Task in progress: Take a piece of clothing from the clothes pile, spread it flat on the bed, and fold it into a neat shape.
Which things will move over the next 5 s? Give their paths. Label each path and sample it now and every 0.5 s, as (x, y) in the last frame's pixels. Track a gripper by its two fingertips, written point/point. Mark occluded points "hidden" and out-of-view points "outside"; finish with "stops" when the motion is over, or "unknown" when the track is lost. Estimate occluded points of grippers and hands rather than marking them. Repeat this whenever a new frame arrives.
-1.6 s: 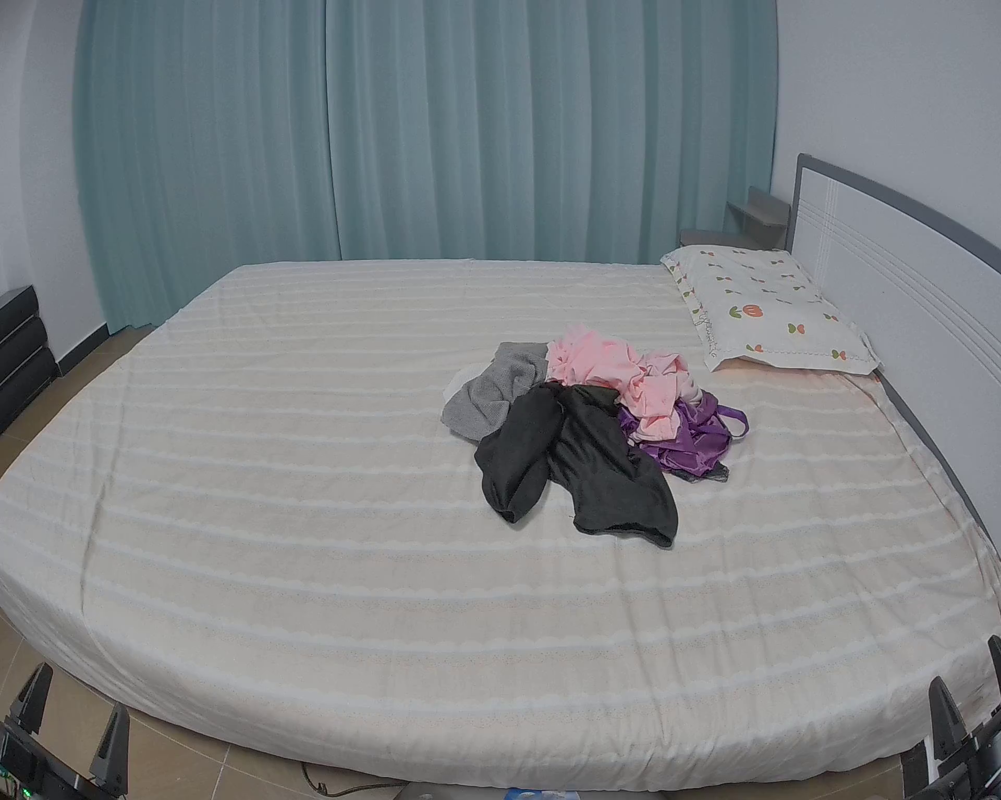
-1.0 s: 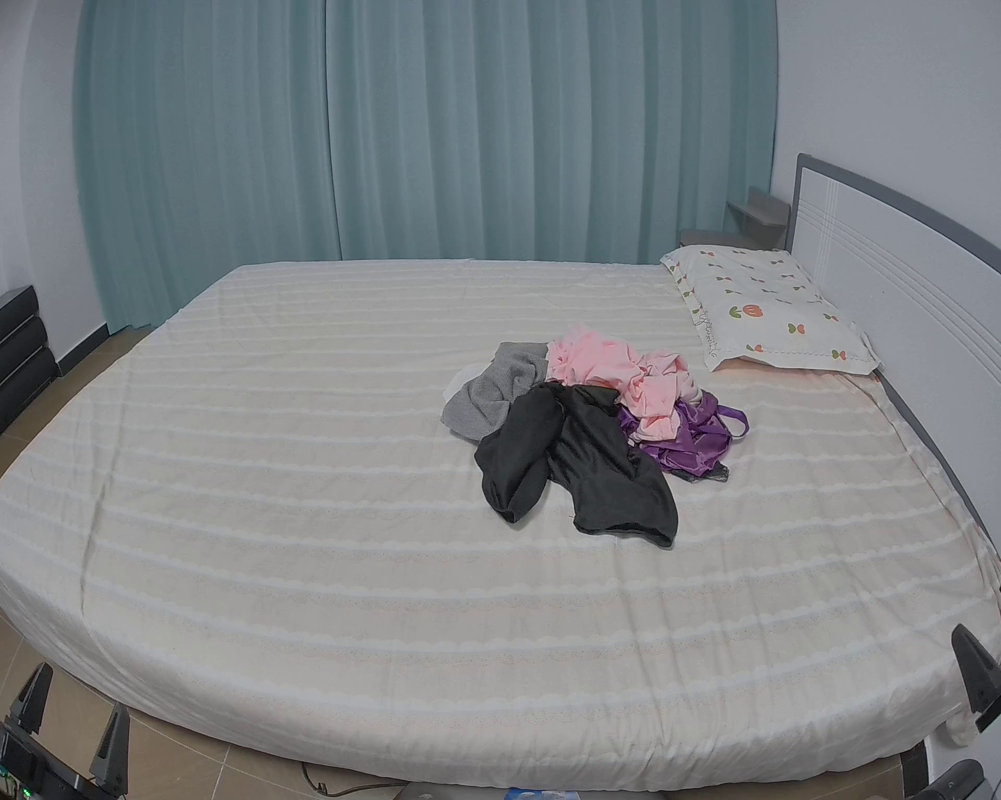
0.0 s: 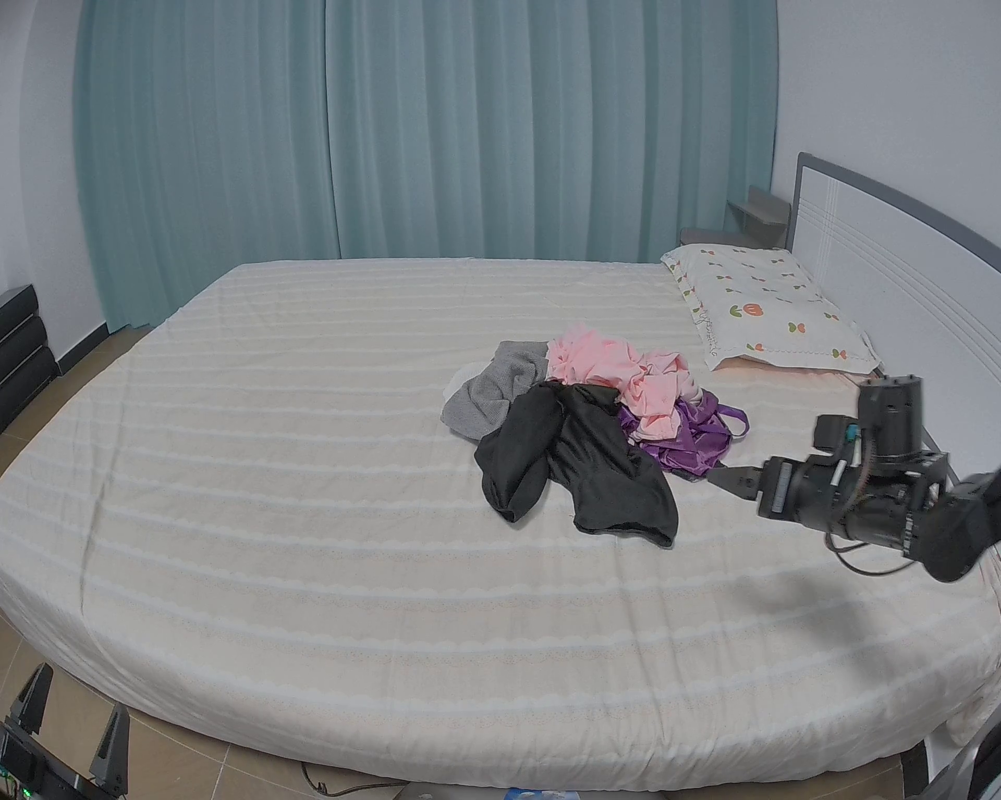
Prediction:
black T-shirt: (574, 459) (574, 459) (574, 459) (573, 459) (570, 454) (571, 448) (580, 448) (592, 446) (617, 433) (639, 425) (644, 433)
robot's left gripper: (49, 666)/(119, 705) (49, 666)/(119, 705) (49, 666)/(119, 705) (49, 666)/(119, 705) (49, 666)/(119, 704) (49, 666)/(120, 705) outside/(46, 620) (118, 507)/(188, 539) (329, 535)/(412, 555) (466, 556)/(547, 567) (460, 530)/(535, 533)
robot's right gripper: (710, 476)/(771, 488) (628, 490)/(685, 511) (630, 512)/(686, 531) (645, 518)/(650, 521) (653, 493)/(655, 495) (667, 419)/(669, 422) (672, 393)/(674, 396) (661, 365)/(664, 368) (677, 305)/(679, 310) (720, 245)/(721, 251) (719, 256)/(720, 261)

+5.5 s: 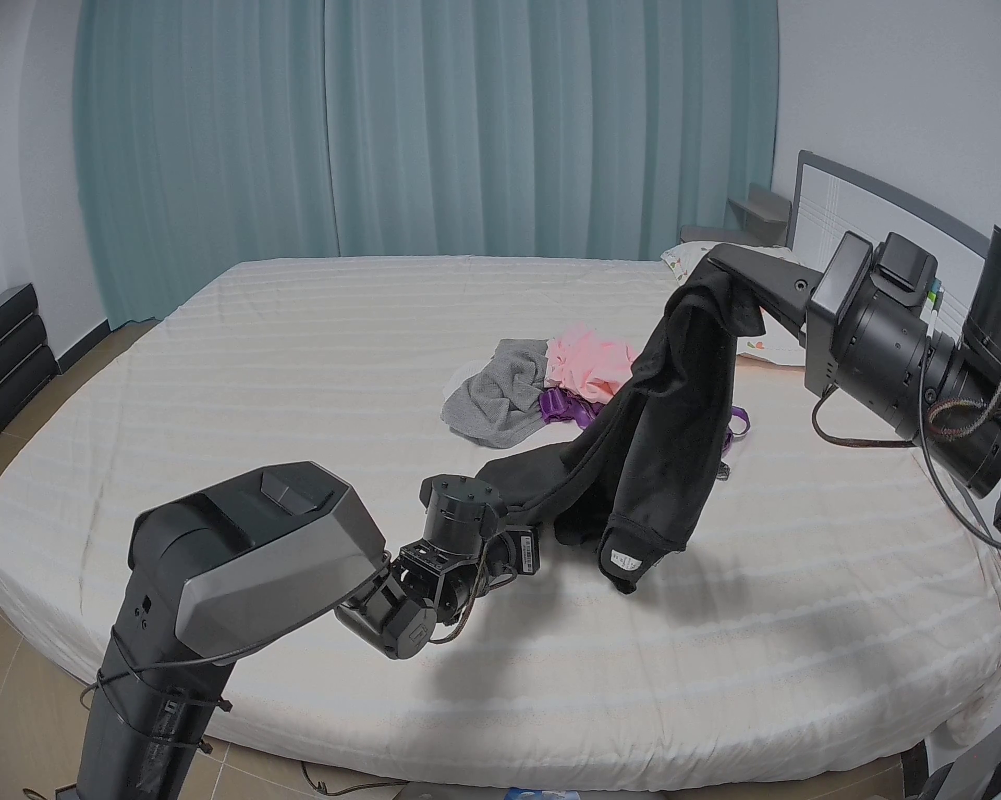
black T-shirt: (644, 433) (637, 451) (602, 446) (559, 436) (545, 509) (539, 527) (538, 513) (544, 507) (552, 509) (561, 517) (565, 520)
robot's left gripper: (494, 520)/(534, 522) (484, 508)/(488, 508) (408, 375)/(413, 373) (367, 361)/(371, 359) (390, 464)/(394, 462) (391, 489)/(395, 487) (386, 489)/(389, 487) (378, 487)/(382, 484) (374, 484)/(377, 481) stops
robot's right gripper: (717, 256)/(718, 261) (724, 275)/(726, 279) (736, 232)/(738, 235) (733, 311)/(736, 313) (696, 441)/(699, 442) (692, 475)/(695, 476) (700, 477)/(703, 479) (701, 466)/(704, 468) (702, 459)/(705, 461) (704, 454)/(707, 456) (704, 447)/(707, 449)

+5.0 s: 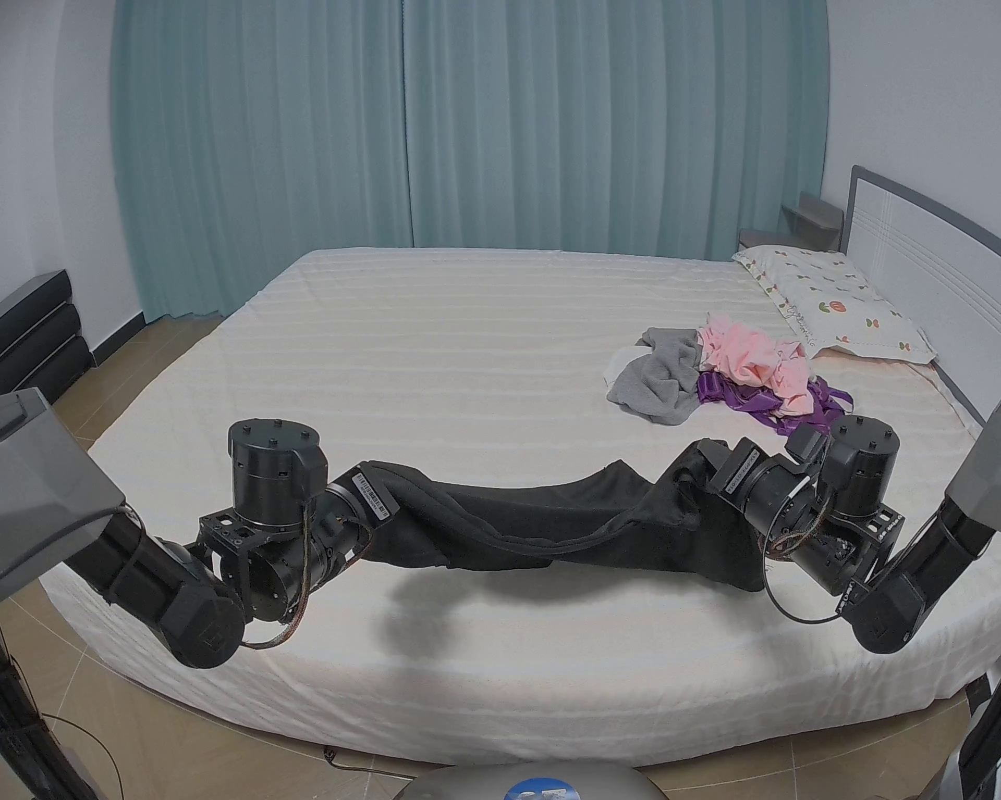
black T-shirt: (565, 520) (568, 524) (571, 523) (574, 492) (572, 443) (559, 468) (541, 509) (538, 541) (537, 548) (536, 558) (536, 558)
robot's left gripper: (368, 484)/(372, 481) (360, 484)/(364, 481) (360, 487)/(364, 485) (339, 456)/(343, 453) (288, 305)/(293, 301) (351, 318)/(356, 316) (376, 370)/(380, 368) (397, 406)/(403, 402) (366, 426)/(416, 387) (349, 471)/(401, 437) (323, 475)/(376, 435)
robot's right gripper: (704, 447)/(707, 449) (705, 448)/(707, 450) (730, 462)/(733, 464) (808, 410)/(810, 413) (875, 246)/(877, 250) (758, 257)/(761, 260) (705, 330)/(708, 332) (685, 378)/(692, 383) (675, 367)/(721, 403) (680, 429)/(726, 460) (690, 444)/(734, 480)

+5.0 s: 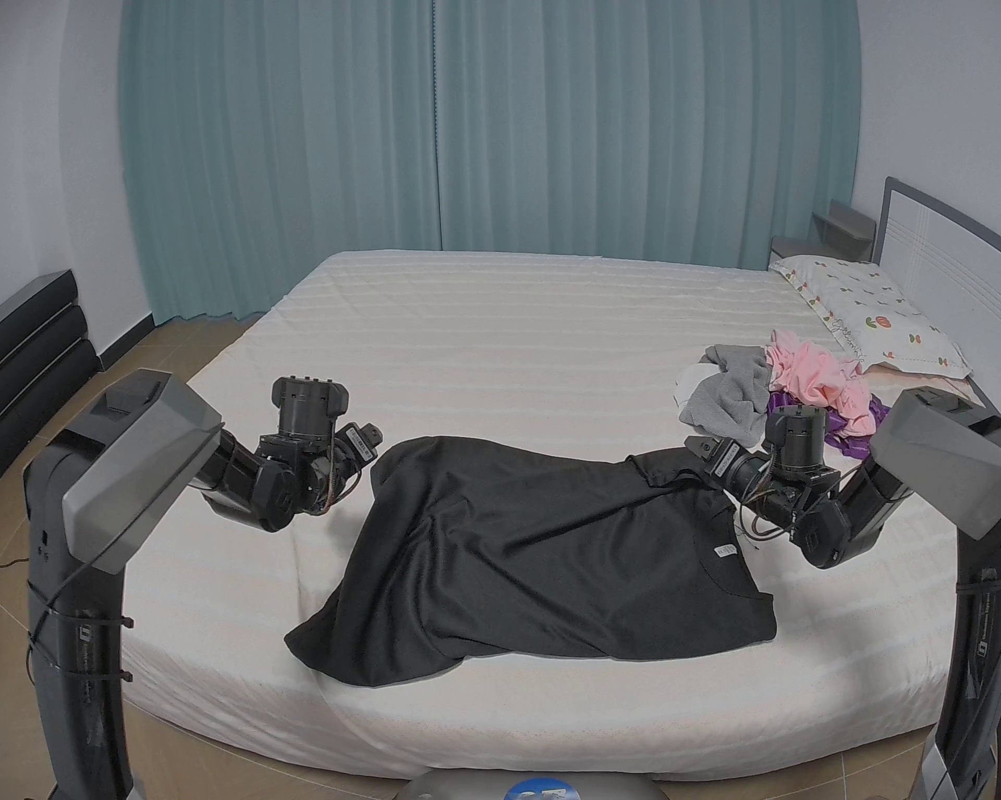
black T-shirt: (536, 558) (536, 558) (536, 558) (512, 559) (504, 549) (507, 538) (507, 538) (505, 538) (501, 537) (494, 534) (480, 530)
robot's left gripper: (323, 475)/(376, 435) (299, 533)/(352, 487) (311, 568)/(362, 517) (319, 574)/(372, 523) (307, 591)/(362, 541) (264, 628)/(315, 579) (255, 633)/(298, 581) (270, 617)/(272, 614) (246, 603)/(248, 600) (245, 592)/(248, 589) (246, 579)/(248, 576)
robot's right gripper: (690, 444)/(734, 480) (705, 499)/(749, 535) (713, 536)/(756, 571) (717, 542)/(760, 577) (710, 550)/(754, 583) (710, 553)/(753, 588) (709, 557)/(751, 592) (707, 560)/(751, 595) (696, 589)/(744, 618) (694, 600)/(707, 606) (696, 551)/(699, 553)

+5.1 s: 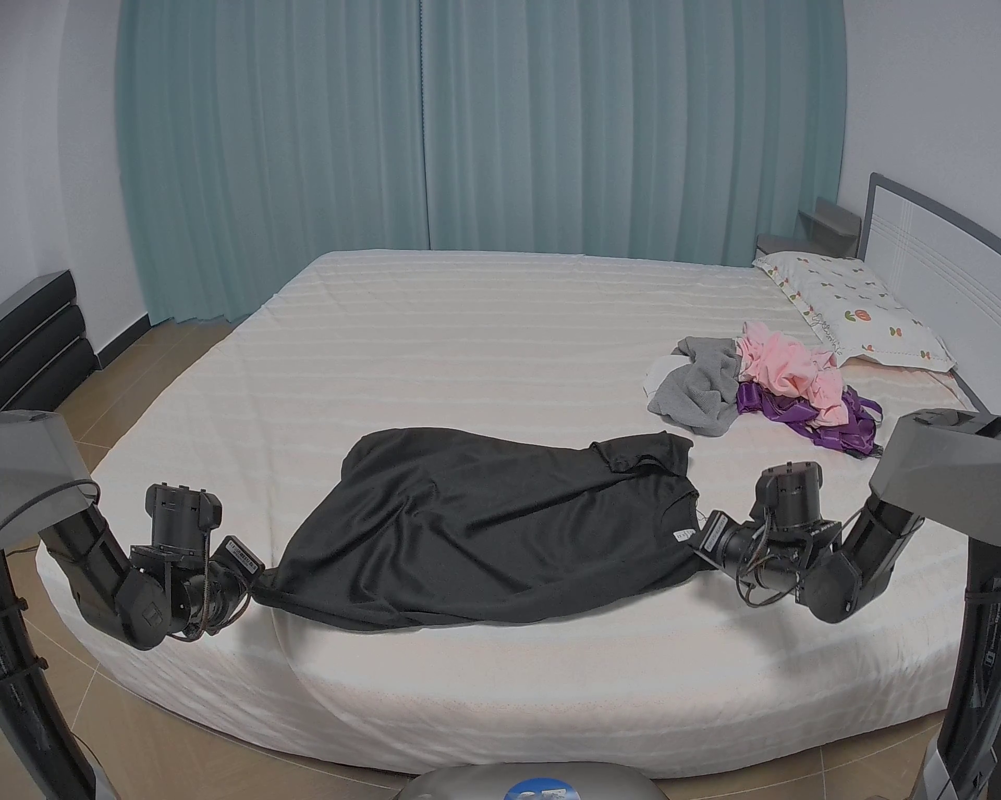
black T-shirt: (479, 530) (475, 524) (475, 525) (475, 525) (475, 526) (479, 531) (486, 539) (492, 544) (497, 549) (497, 548) (494, 531)
robot's right gripper: (694, 540)/(697, 542) (672, 492)/(675, 495) (642, 461)/(684, 501) (659, 500)/(706, 538) (644, 537)/(681, 567) (672, 552)/(675, 555) (707, 573)/(710, 575) (701, 587)/(757, 619) (696, 548)/(743, 582) (704, 549)/(707, 551) (711, 466)/(713, 468)

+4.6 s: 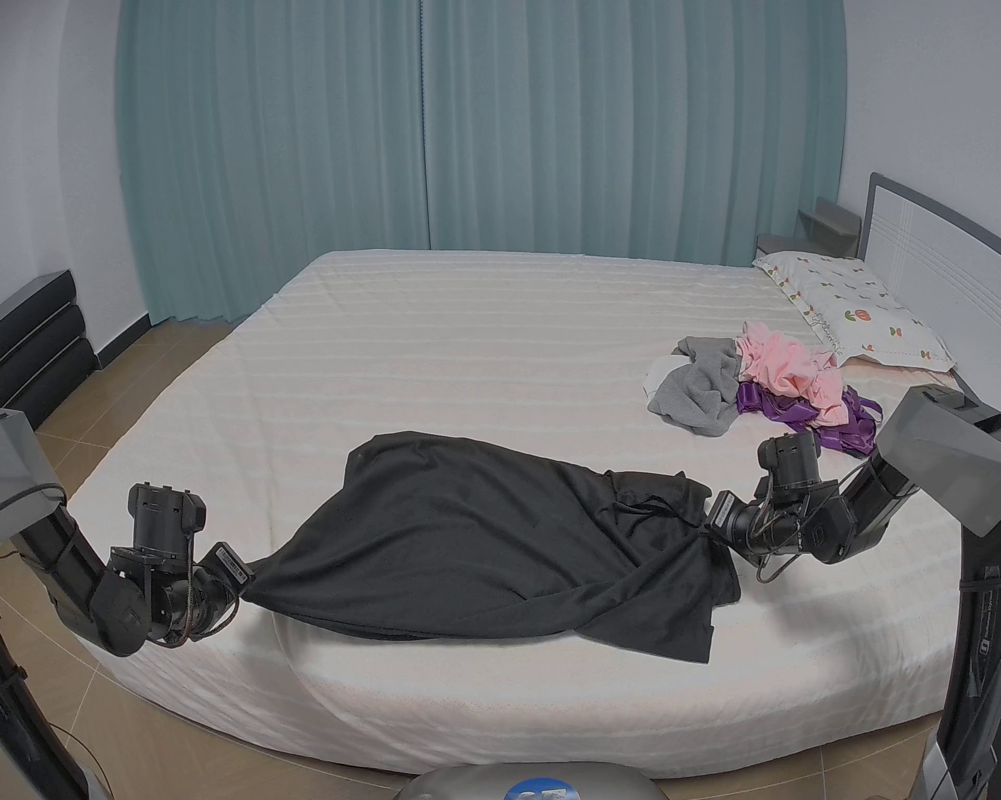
black T-shirt: (496, 547) (493, 525) (486, 531) (486, 531) (486, 531) (490, 536) (500, 545) (522, 577) (524, 589) stops
robot's left gripper: (236, 585)/(238, 582) (239, 593)/(241, 590) (245, 600)/(248, 597) (247, 602)/(250, 599) (249, 603)/(252, 600) (249, 604)/(252, 601) (247, 604)/(250, 602) (250, 626)/(254, 623) (260, 647)/(263, 645) (264, 650)/(268, 648) (267, 660)/(271, 659)
robot's right gripper: (705, 531)/(707, 533) (710, 443)/(712, 445) (687, 441)/(718, 464) (689, 480)/(734, 511) (648, 558)/(698, 585) (674, 582)/(676, 583) (735, 611)/(737, 613) (784, 681)/(787, 682) (763, 692)/(779, 693) (717, 625)/(765, 641) (751, 638)/(754, 639)

